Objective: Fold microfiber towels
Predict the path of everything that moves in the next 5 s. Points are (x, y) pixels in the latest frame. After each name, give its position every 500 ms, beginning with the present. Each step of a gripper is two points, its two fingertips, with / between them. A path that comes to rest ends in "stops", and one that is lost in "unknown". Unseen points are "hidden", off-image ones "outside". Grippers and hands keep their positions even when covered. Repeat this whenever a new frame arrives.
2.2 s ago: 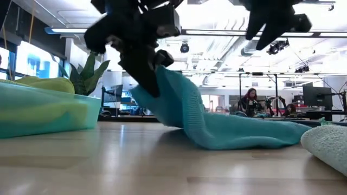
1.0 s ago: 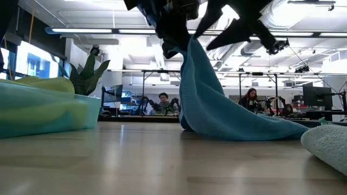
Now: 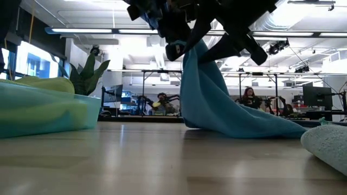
blue microfiber towel: (222, 107) (224, 105) (229, 101) (233, 98) (235, 97) (234, 96) (228, 91) (229, 82) (236, 74) (233, 68) (226, 65)
robot's left gripper: (197, 42)/(197, 42) (198, 41)/(198, 41) (200, 35)/(200, 35) (210, 19)/(210, 19) (207, 13)/(207, 13) (205, 16)/(205, 16) (186, 30)/(186, 30) (175, 29)/(175, 29) (183, 20)/(183, 20) (174, 19)/(174, 19) (166, 21)/(166, 21)
robot's right gripper: (184, 52)/(196, 62) (193, 66)/(203, 73) (210, 82)/(213, 83) (212, 82)/(214, 83) (221, 92)/(228, 96) (224, 94)/(225, 94) (218, 60)/(218, 60) (234, 35)/(234, 35) (261, 20)/(261, 20) (270, 19)/(270, 19) (268, 8)/(268, 8)

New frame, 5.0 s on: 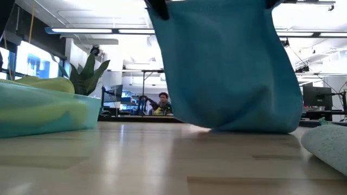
blue microfiber towel: (226, 65) (206, 72) (202, 72) (199, 75) (206, 87) (211, 91) (205, 105) (203, 114) (203, 121) (203, 126) (203, 126)
robot's left gripper: (166, 21)/(166, 21) (171, 18)/(171, 18) (173, 23)/(173, 23) (171, 31)/(171, 31) (143, 56)/(143, 56) (141, 57)/(141, 57) (149, 88)/(149, 88) (152, 104)/(152, 104) (156, 109)/(156, 109) (148, 122)/(150, 123) (152, 103)/(154, 105)
robot's right gripper: (268, 8)/(268, 8) (251, 31)/(251, 31) (238, 29)/(238, 29) (239, 45)/(239, 45) (271, 59)/(271, 59) (290, 76)/(290, 76) (253, 87)/(253, 87) (244, 110)/(244, 110) (236, 109)/(236, 109) (235, 109)/(236, 108) (252, 109)/(259, 112)

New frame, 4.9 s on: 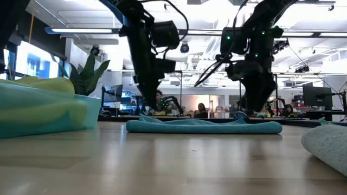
blue microfiber towel: (203, 126) (203, 126) (203, 126) (203, 126) (203, 126) (202, 126) (202, 126) (200, 125) (199, 123) (185, 123) (163, 123)
robot's left gripper: (152, 107)/(154, 109) (148, 113)/(147, 113) (155, 119)/(156, 120) (155, 119)/(157, 121) (155, 119)/(158, 121) (156, 118)/(159, 120) (157, 118)/(160, 119) (157, 120)/(160, 122) (154, 103)/(158, 98) (146, 28)/(148, 10) outside
robot's right gripper: (250, 110)/(256, 112) (274, 115)/(283, 120) (264, 122)/(281, 133) (269, 120)/(289, 133) (264, 112)/(283, 127) (259, 125)/(278, 140) (252, 123)/(268, 135) (256, 127)/(262, 132) (250, 122)/(251, 122) (219, 103)/(219, 103) (164, 104)/(164, 104)

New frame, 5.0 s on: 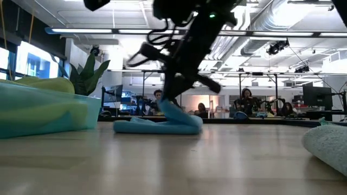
blue microfiber towel: (163, 123) (138, 122) (128, 122) (123, 122) (118, 122) (117, 123) (117, 123) (216, 126) stops
robot's left gripper: outside outside outside outside outside outside outside outside (128, 13)/(130, 3) (194, 68)/(196, 62) (197, 116)/(201, 115)
robot's right gripper: (164, 104)/(164, 104) (138, 93)/(138, 93) (107, 98)/(107, 98) (101, 102)/(101, 102) (89, 97)/(94, 102) (89, 84)/(108, 101) (142, 124)/(155, 123) (234, 129)/(230, 121) (240, 84)/(246, 85) (246, 113)/(263, 124) (240, 118)/(256, 126)

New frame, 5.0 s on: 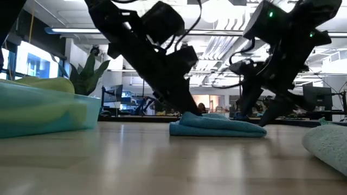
blue microfiber towel: (216, 126) (215, 126) (214, 126) (214, 126) (213, 126) (209, 123) (192, 109) (159, 82) (107, 54) (47, 41) (14, 51)
robot's left gripper: (197, 116)/(201, 115) (190, 129)/(192, 131) (190, 129)/(192, 131) (190, 130)/(191, 131) (186, 96)/(189, 93) (77, 68)/(71, 64) (36, 73)/(27, 69) (18, 96)/(7, 98) (19, 41)/(8, 32) (24, 13)/(14, 4) outside
robot's right gripper: (240, 118)/(256, 126) (227, 124)/(243, 135) (220, 126)/(235, 137) (223, 132)/(229, 136) (222, 130)/(222, 130) (220, 129)/(220, 129) (197, 100)/(197, 100) (167, 53)/(167, 53) (121, 24)/(121, 24) (64, 9)/(64, 9) (18, 9)/(18, 9)

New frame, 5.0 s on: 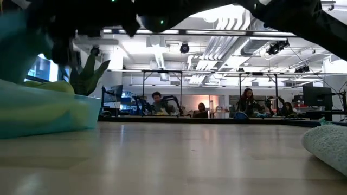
blue microfiber towel: (14, 51) (16, 72) (18, 78) (21, 78) stops
robot's right gripper: (18, 9)/(18, 9) (19, 71)/(19, 71) (31, 70)/(31, 70) (26, 74)/(42, 89) (91, 36)/(108, 48) (203, 33)/(207, 43) (321, 44)/(301, 59) outside/(332, 123) outside/(313, 123) outside/(335, 140) outside/(340, 138)

